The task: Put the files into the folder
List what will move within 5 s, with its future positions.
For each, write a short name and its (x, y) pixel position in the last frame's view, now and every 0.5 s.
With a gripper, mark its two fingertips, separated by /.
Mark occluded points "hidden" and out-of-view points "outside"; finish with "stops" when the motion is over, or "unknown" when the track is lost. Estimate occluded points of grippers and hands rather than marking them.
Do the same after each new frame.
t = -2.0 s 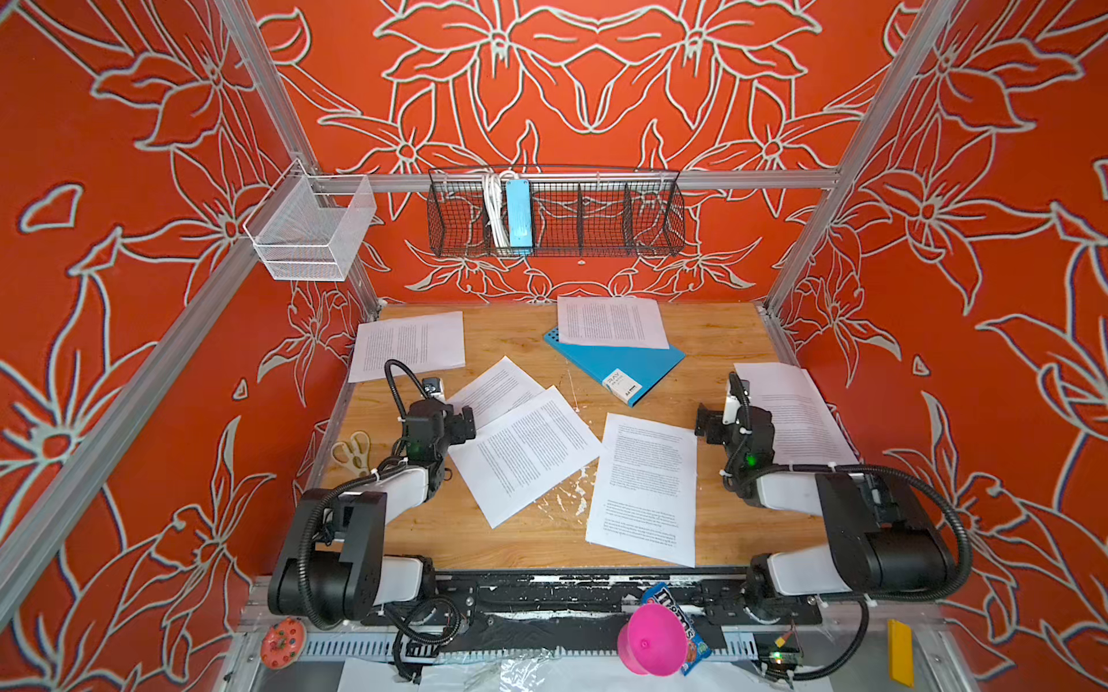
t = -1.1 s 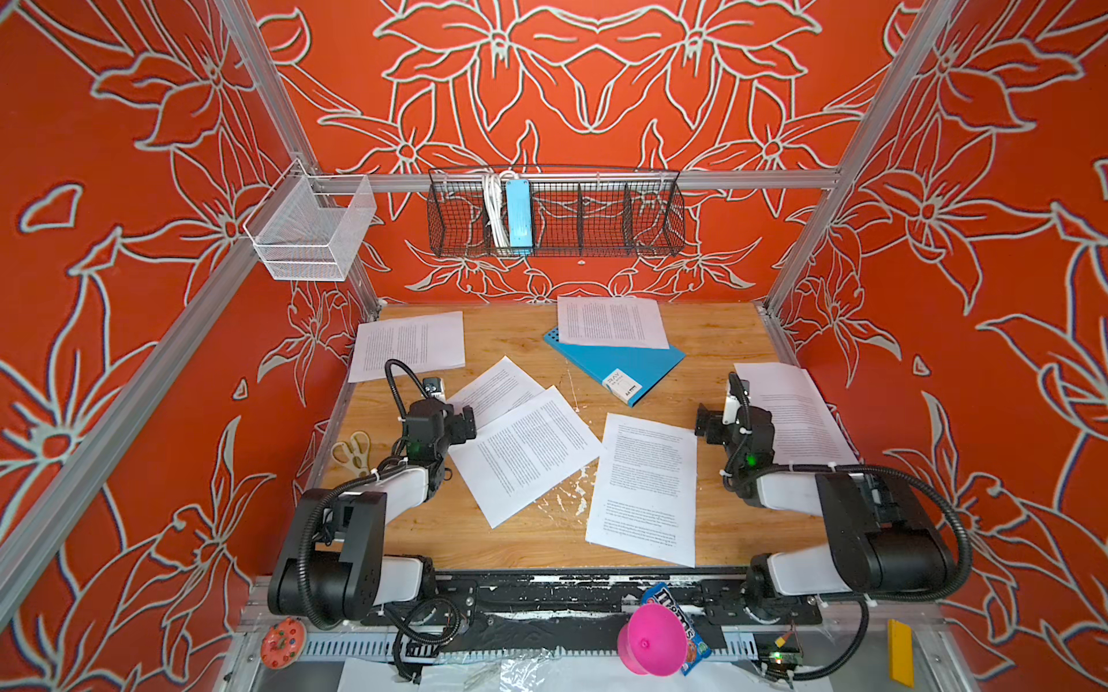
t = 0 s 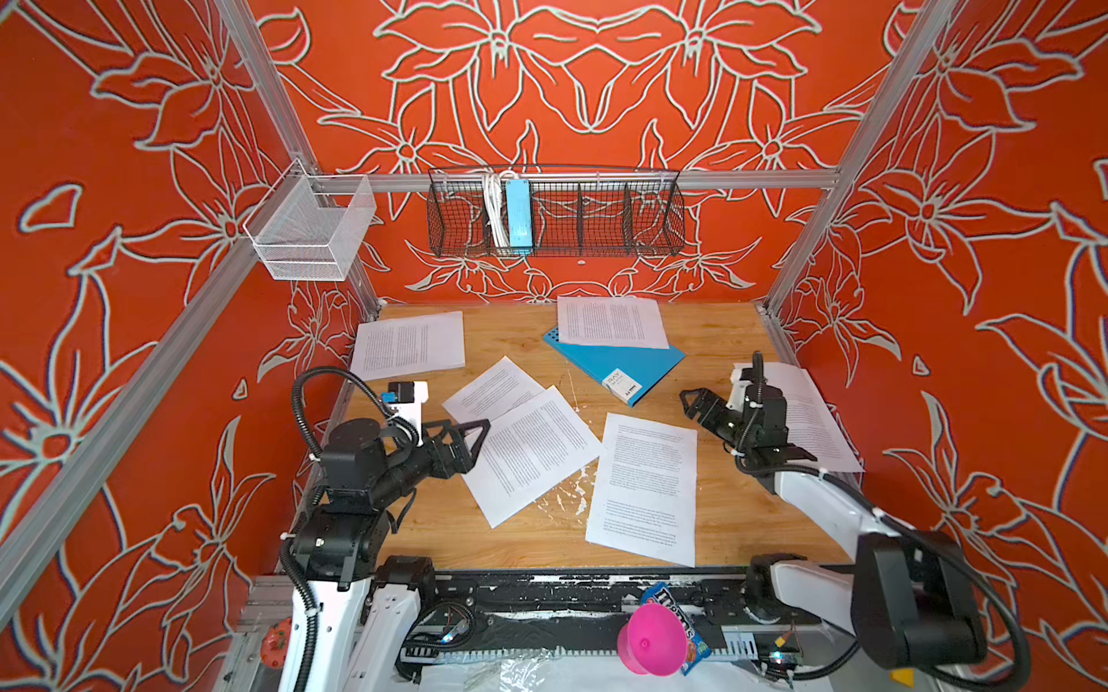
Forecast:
blue folder with black interior: (615, 351) (615, 351) (615, 351) (615, 351) (618, 348) (645, 349) (669, 350) (652, 366) (638, 376) (629, 382) (616, 391)
printed paper sheet: (611, 322) (611, 322) (611, 322) (611, 322) (609, 319) (552, 332) (499, 344) stops
robot's left gripper: (452, 421)/(488, 423) (479, 435)/(507, 441) (479, 434)/(507, 441) (479, 432)/(507, 440) (479, 433)/(507, 440) (479, 432)/(507, 441) (479, 433)/(506, 442) (478, 433)/(506, 441) (477, 432)/(505, 440) (477, 432)/(505, 440) (484, 431)/(510, 428)
robot's right gripper: (684, 393)/(709, 409) (645, 390)/(656, 404) (641, 380)/(647, 392) (639, 373)/(643, 382) (645, 371)/(645, 372) (661, 354)/(661, 354) (686, 377)/(686, 377) (634, 389)/(634, 389) (601, 396)/(602, 395) (575, 410)/(598, 387) (611, 371)/(636, 363)

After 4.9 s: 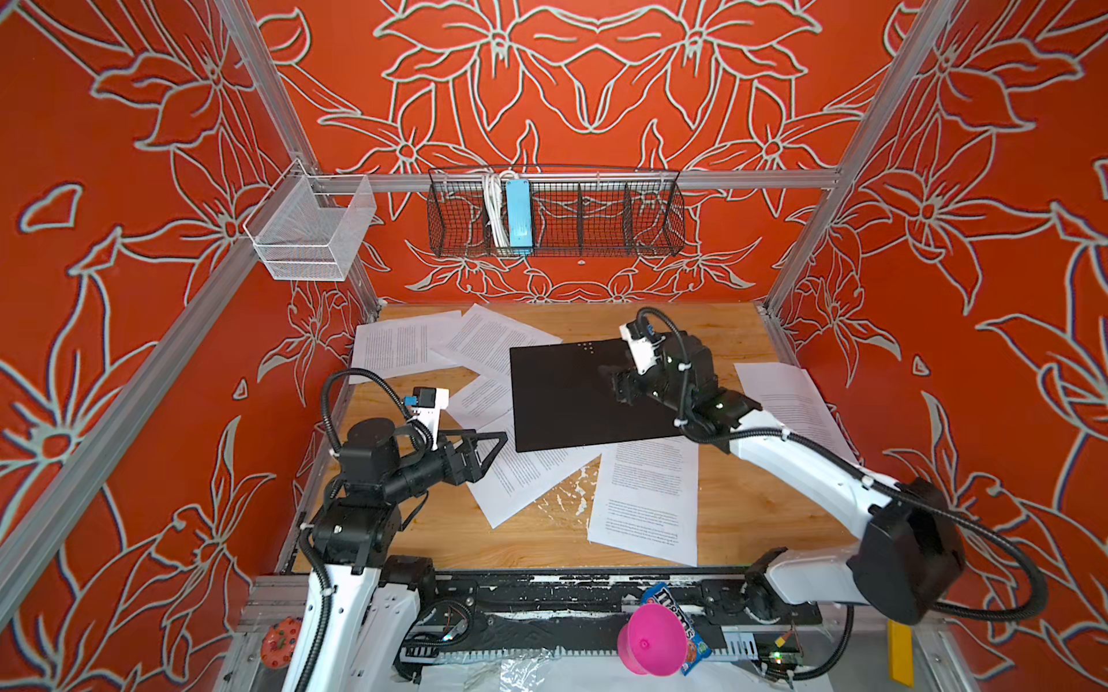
robot's left gripper: (478, 432)/(506, 437) (524, 431)/(551, 419) (539, 419)/(565, 407) (529, 435)/(558, 422) stops
robot's right gripper: (599, 370)/(623, 356) (634, 377)/(664, 384) (642, 388)/(663, 398) (636, 399)/(653, 410) (631, 397)/(641, 404) (625, 396)/(630, 399) stops

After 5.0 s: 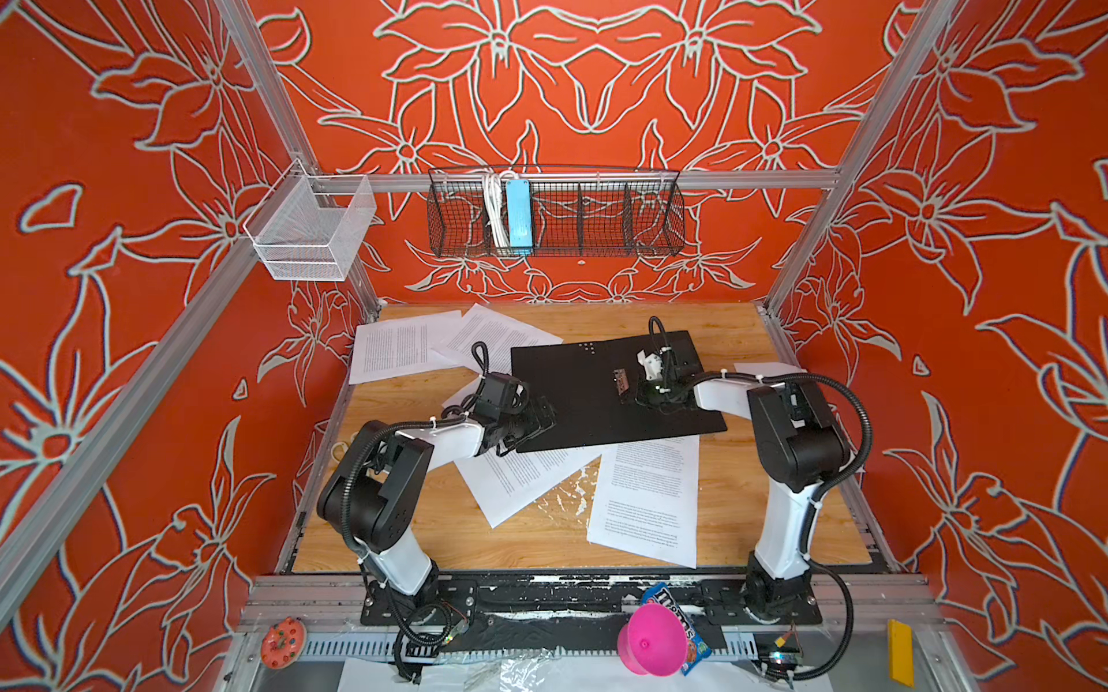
robot's left gripper: (532, 432)/(561, 416) (530, 433)/(559, 417) (526, 433)/(557, 417) (525, 433)/(556, 417) (530, 429)/(560, 413) (534, 428)/(563, 413) (537, 427)/(565, 413) (542, 430)/(570, 416) (582, 441)/(611, 440) (601, 493)/(631, 498) (617, 493)/(649, 495)
robot's right gripper: (624, 397)/(624, 397) (626, 407)/(626, 407) (630, 409)/(630, 409) (632, 405)/(632, 405) (614, 342)/(633, 347) (636, 396)/(645, 399) (603, 355)/(610, 357) (611, 356)/(634, 362) (661, 425)/(693, 440) (674, 458)/(706, 478) (677, 465)/(708, 486)

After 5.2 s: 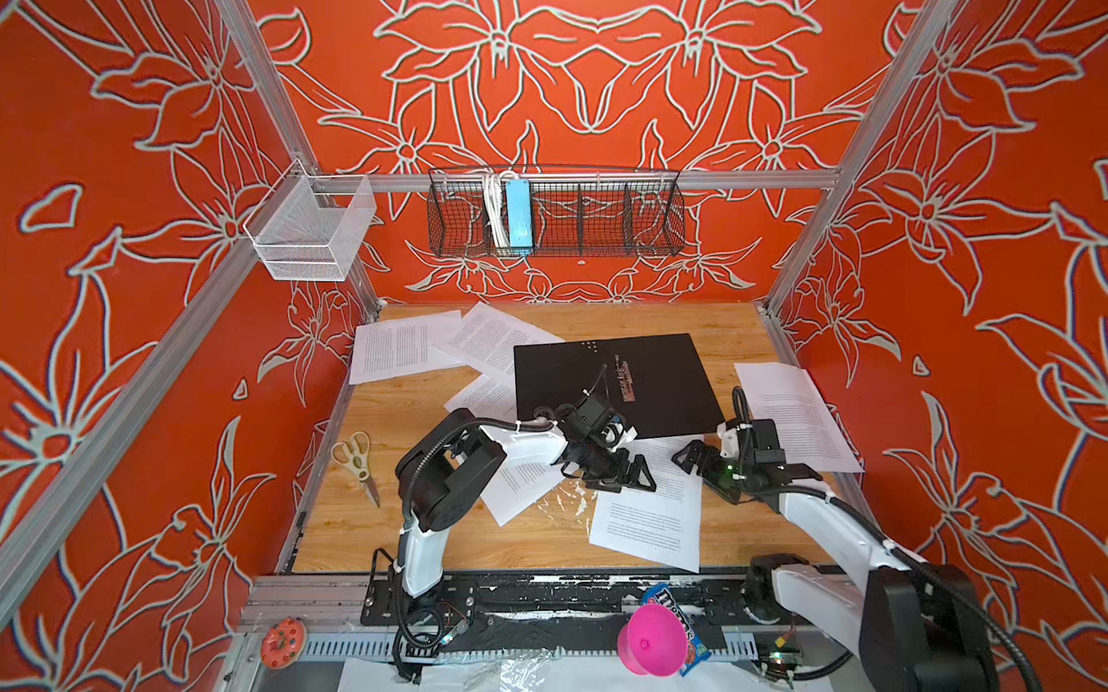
printed paper sheet: (649, 493) (654, 482) (651, 479) (646, 481) (646, 480) (646, 483) (646, 484) (646, 479) (646, 481) (646, 480) (654, 458)
robot's left gripper: (622, 488)/(654, 490) (630, 479)/(662, 479) (625, 474)/(655, 474) (619, 470)/(647, 468) (619, 471)/(647, 468) (618, 471)/(647, 468) (618, 471)/(647, 468) (619, 471)/(647, 468) (619, 471)/(647, 467) (619, 469)/(648, 465) (633, 451)/(659, 442)
robot's right gripper: (675, 460)/(706, 482) (667, 444)/(692, 466) (667, 473)/(687, 497) (668, 478)/(683, 504) (671, 472)/(687, 499) (675, 457)/(692, 483) (678, 439)/(693, 462) (682, 452)/(693, 468) (686, 474)/(688, 477) (689, 482)/(689, 482) (696, 470)/(696, 470)

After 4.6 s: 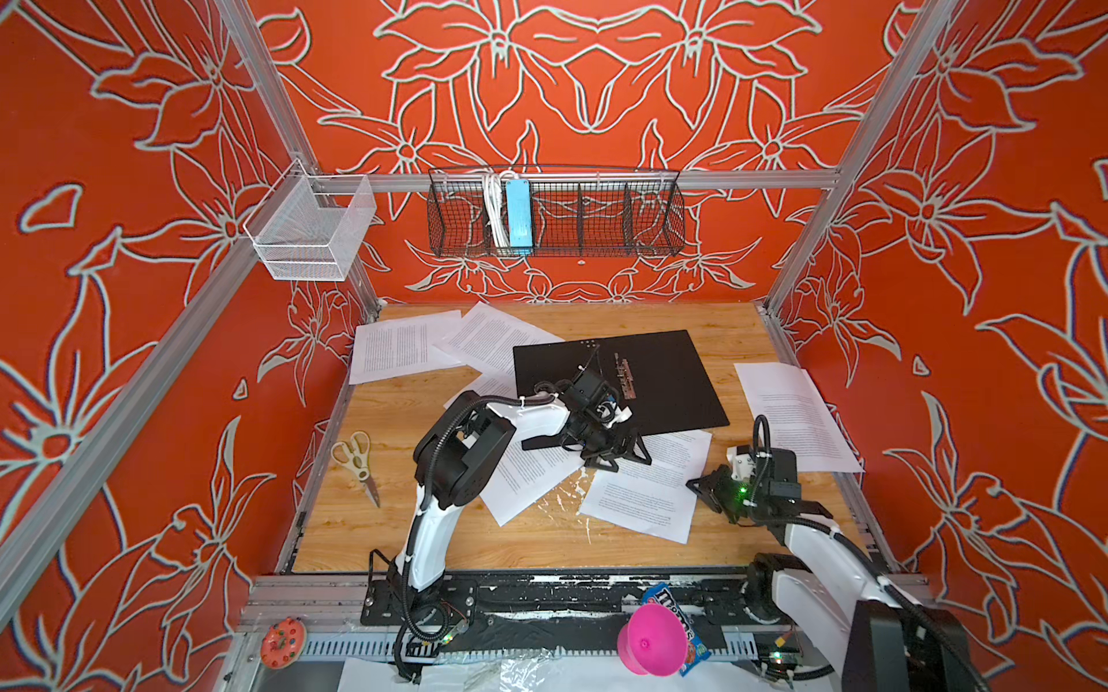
printed paper sheet: (646, 479) (658, 451) (669, 423) (643, 360) (648, 359) (661, 366) stops
robot's left gripper: (620, 467)/(650, 462) (636, 438)/(661, 431) (599, 407)/(625, 406) (561, 379)/(593, 382) (547, 386)/(580, 393) stops
robot's right gripper: (689, 484)/(689, 484) (700, 464)/(700, 464) (707, 418)/(707, 418) (660, 340)/(660, 340) (681, 343)/(681, 343) (689, 345)/(689, 345) (694, 349)/(694, 349) (694, 357)/(694, 357) (689, 359)/(689, 359) (686, 358)/(686, 358) (686, 350)/(686, 350)

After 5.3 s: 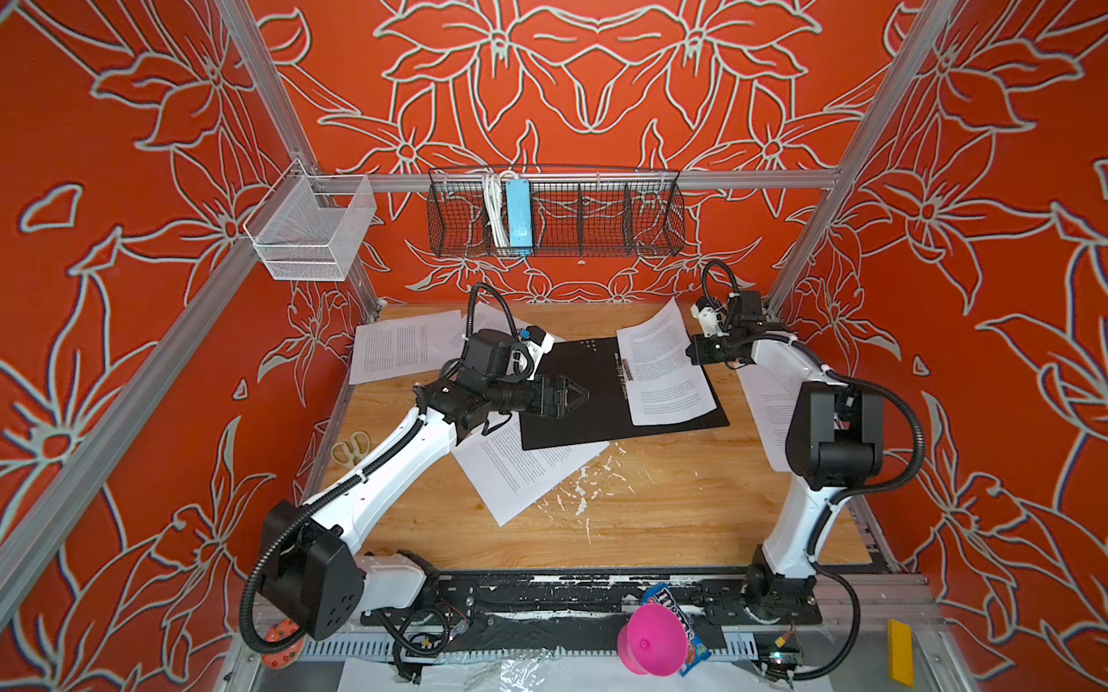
robot's right gripper: (686, 351)/(686, 351) (689, 356)/(689, 356) (683, 357)/(683, 357) (682, 358)/(682, 358) (686, 363)/(686, 363) (686, 363)/(686, 363) (684, 361)/(684, 361) (668, 366)/(699, 360) (689, 352)/(725, 349) (748, 377)/(780, 401) (764, 402)/(790, 434)

